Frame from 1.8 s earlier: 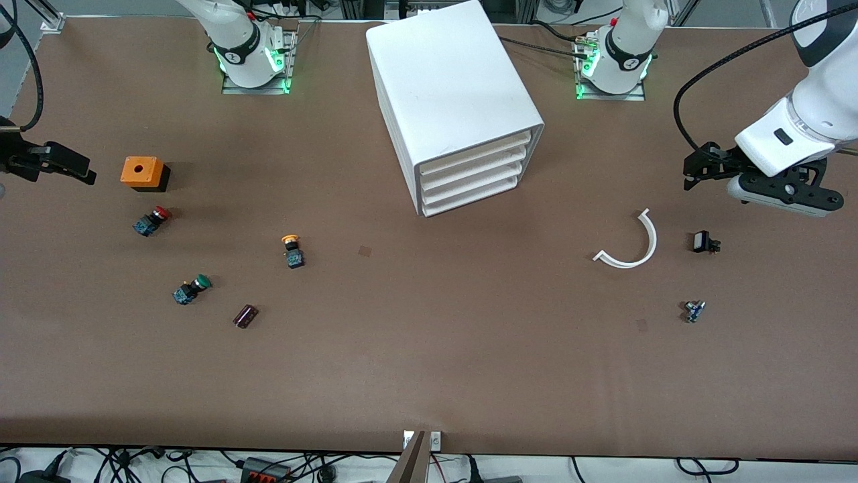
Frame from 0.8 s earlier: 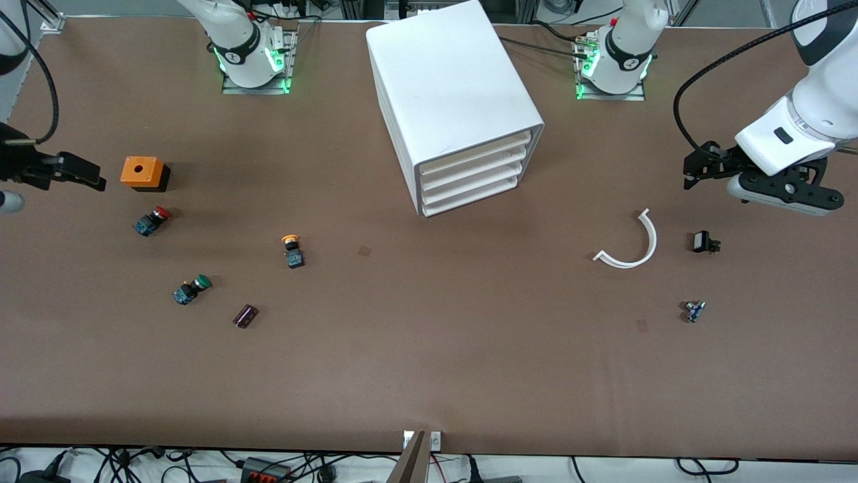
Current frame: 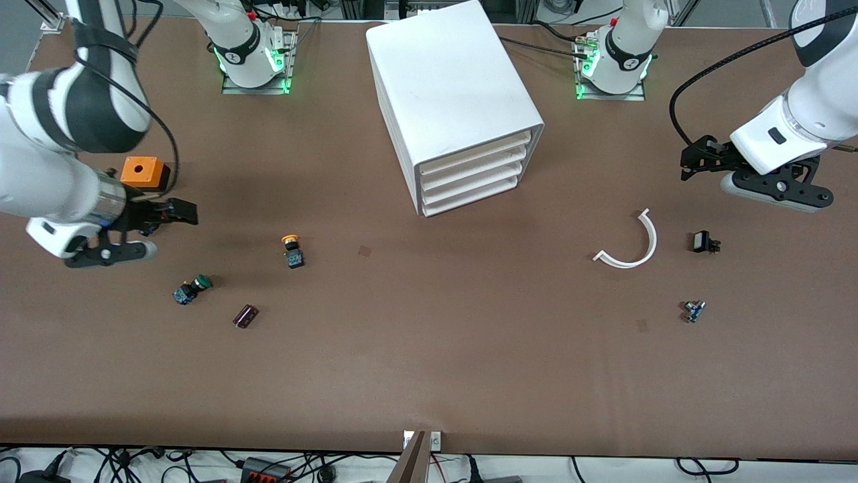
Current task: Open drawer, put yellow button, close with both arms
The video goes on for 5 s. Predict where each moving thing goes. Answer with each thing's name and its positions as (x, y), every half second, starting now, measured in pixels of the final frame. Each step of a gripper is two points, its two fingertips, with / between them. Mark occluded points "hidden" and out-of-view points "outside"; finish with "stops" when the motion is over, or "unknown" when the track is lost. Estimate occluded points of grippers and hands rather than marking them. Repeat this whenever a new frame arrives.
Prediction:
yellow push button: (292, 251) (292, 251) (292, 251) (292, 251) (292, 251) (292, 251) (292, 251) (290, 251) (283, 252) (270, 252) (273, 249)
white top drawer: (450, 91) (450, 91) (450, 91) (450, 91) (450, 91) (450, 91) (450, 91) (450, 91) (452, 97) (460, 122) (468, 143)
robot's left gripper: (684, 176)/(735, 189) (666, 153)/(712, 167) (626, 139)/(666, 157) (559, 143)/(586, 164) (519, 159)/(536, 184) (507, 158)/(512, 182) (506, 157)/(506, 174) (495, 144)/(494, 157) (492, 145)/(492, 148) (500, 173)/(499, 176) (509, 196)/(508, 199)
robot's right gripper: (151, 227)/(195, 221) (199, 242)/(239, 234) (222, 253)/(260, 245) (249, 258)/(284, 249) (264, 258)/(298, 249) (271, 258)/(305, 249) (280, 257)/(307, 249) (283, 257)/(298, 252) (271, 262)/(287, 256) (258, 264)/(277, 258) (261, 267)/(280, 260)

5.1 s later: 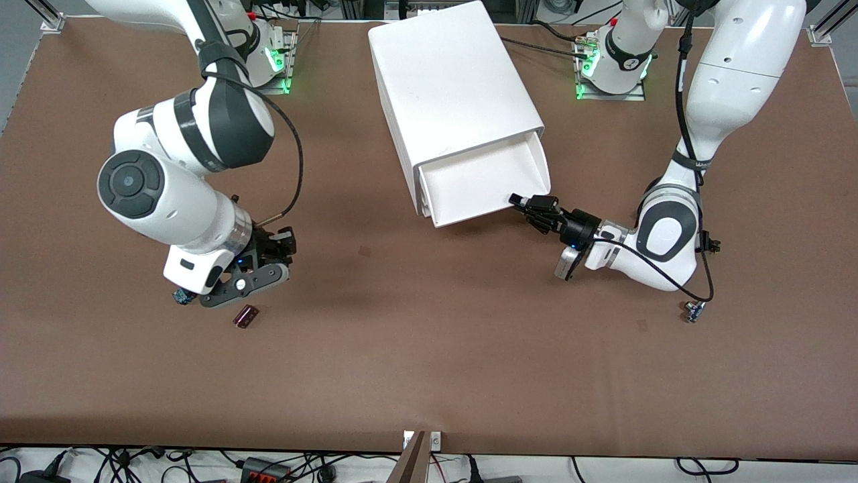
yellow push button: (275, 248) (297, 238) (362, 213) (420, 201) (461, 190) (477, 186) (483, 185) stops
robot's left gripper: (509, 198)/(509, 201) (521, 208)/(524, 218) (547, 209)/(572, 214) (597, 225)/(636, 226) (620, 240)/(662, 239) (626, 260)/(669, 255) (626, 261)/(668, 255) (622, 262)/(664, 257) (619, 263)/(661, 257) (582, 258)/(622, 250) (543, 247)/(583, 240)
robot's right gripper: (266, 267)/(286, 259) (286, 262)/(306, 253) (350, 234)/(369, 225) (418, 207)/(438, 199) (454, 195)/(474, 187) (466, 193)/(484, 186) (469, 193)/(487, 186) (467, 192)/(494, 180) (456, 191)/(496, 175) (359, 223)/(408, 217) (247, 254)/(297, 253)

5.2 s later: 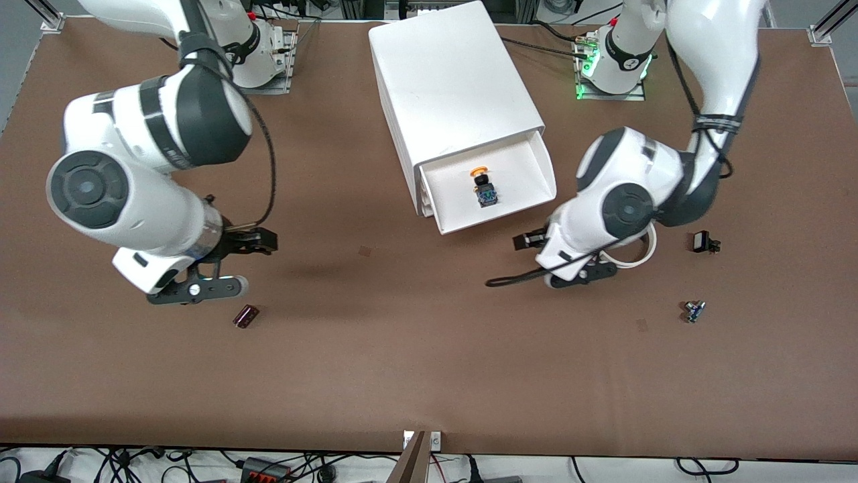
yellow push button: (484, 186) (480, 177) (477, 169) hidden hidden hidden hidden hidden hidden hidden hidden
white top drawer: (472, 154) (468, 144) (464, 132) (457, 108) (453, 97) stops
robot's left gripper: (521, 242)/(560, 234) (489, 230)/(527, 220) (477, 207)/(514, 197) (469, 186)/(506, 176) (464, 173)/(501, 164) (461, 169)/(498, 160) (469, 178)/(508, 170) (530, 193)/(576, 190) (625, 201)/(677, 206) (698, 201)/(754, 208) (705, 193)/(759, 200)
robot's right gripper: (214, 254)/(264, 250) (146, 256)/(196, 255) (55, 236)/(108, 242) outside/(49, 217) (13, 199)/(70, 201) (32, 175)/(86, 178) (31, 168)/(85, 172) stops

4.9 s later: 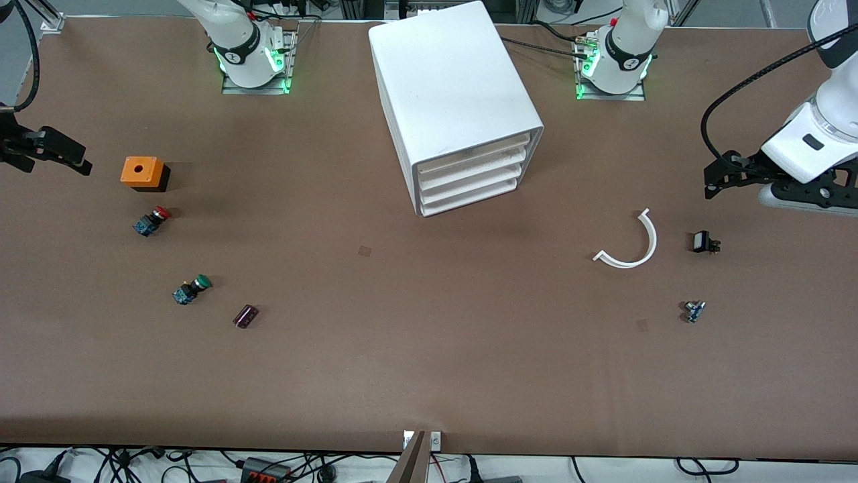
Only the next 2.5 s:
robot's left gripper: (707, 195)/(762, 202) (699, 183)/(751, 190) stops

